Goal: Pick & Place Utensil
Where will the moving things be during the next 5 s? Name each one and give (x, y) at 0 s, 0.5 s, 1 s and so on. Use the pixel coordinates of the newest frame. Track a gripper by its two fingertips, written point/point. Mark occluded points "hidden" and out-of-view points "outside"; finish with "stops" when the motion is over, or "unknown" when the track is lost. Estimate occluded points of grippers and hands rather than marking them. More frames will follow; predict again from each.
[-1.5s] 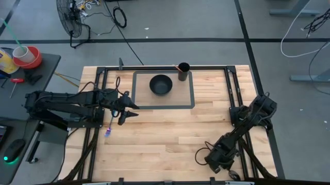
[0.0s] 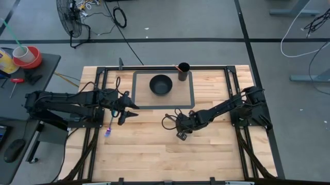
metal spoon: (185, 122) (181, 118) (177, 114) (172, 110) (167, 98) (164, 93) (164, 93) (163, 92) (160, 86) (157, 81) (157, 82)
robot's left gripper: (139, 109)/(139, 115) (140, 109)/(139, 115) (141, 108)/(140, 114) (143, 100)/(143, 106) (141, 91)/(143, 96) (147, 83)/(149, 87) (154, 80)/(157, 82) (154, 80)/(155, 80) (153, 75)/(153, 75) (152, 65)/(152, 65) (152, 65)/(152, 65)
robot's right gripper: (182, 126)/(183, 125) (179, 123)/(180, 121) (178, 123)/(178, 122) (173, 114)/(173, 114) (165, 96)/(165, 96) (163, 92)/(163, 92) (163, 92)/(163, 92) (163, 92)/(163, 92) (162, 95)/(167, 90) stops

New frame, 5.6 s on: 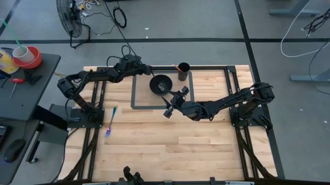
iridescent blue fork: (111, 123) (111, 123) (111, 123) (111, 123) (111, 123) (111, 123) (111, 123) (111, 123) (114, 121) (121, 116) (129, 110)
robot's left gripper: (152, 67)/(152, 67) (151, 69)/(152, 69) (151, 71)/(151, 71) (150, 71)/(152, 71) (148, 72)/(151, 74) (136, 82)/(139, 85) (116, 107)/(120, 110) (110, 121)/(113, 124) (110, 123)/(114, 125) (114, 122)/(114, 122) (129, 112)/(129, 112)
robot's right gripper: (162, 96)/(167, 91) (162, 96)/(167, 91) (162, 96)/(167, 91) (162, 97)/(167, 91) (162, 97)/(167, 91) (162, 97)/(167, 91) (162, 97)/(167, 91) (163, 97)/(167, 91) (163, 97)/(167, 91) (163, 98)/(167, 92) (169, 103)/(174, 96)

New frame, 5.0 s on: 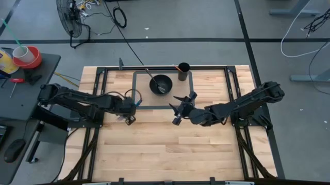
iridescent blue fork: (129, 110) (147, 96) (164, 87) stops
robot's left gripper: (129, 112)/(129, 112) (156, 95)/(156, 95) (172, 87)/(172, 88) (169, 84)/(169, 84) (168, 87)/(169, 87) (168, 87)/(169, 88) (169, 89)/(169, 89) (168, 89)/(168, 90) (169, 89)/(169, 91) (167, 88)/(167, 90) (158, 96)/(157, 98)
robot's right gripper: (169, 103)/(174, 96) (175, 105)/(180, 98) (176, 106)/(181, 100) (176, 106)/(181, 99) (176, 106)/(181, 99) (176, 106)/(181, 99) (176, 106)/(181, 99) (175, 108)/(180, 101) stops

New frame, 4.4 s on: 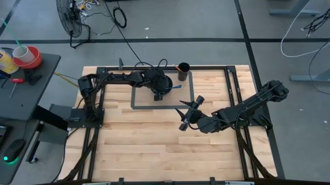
robot's left gripper: (168, 88)/(168, 90) (159, 94)/(159, 96) (149, 101)/(149, 104) (136, 101)/(136, 103) (126, 99)/(125, 102) stops
robot's right gripper: (175, 108)/(180, 101) (175, 108)/(179, 101) (173, 106)/(177, 99) (165, 111)/(168, 103) (161, 117)/(163, 109) (168, 123)/(168, 115) (197, 112)/(197, 105) (205, 110)/(205, 110) stops

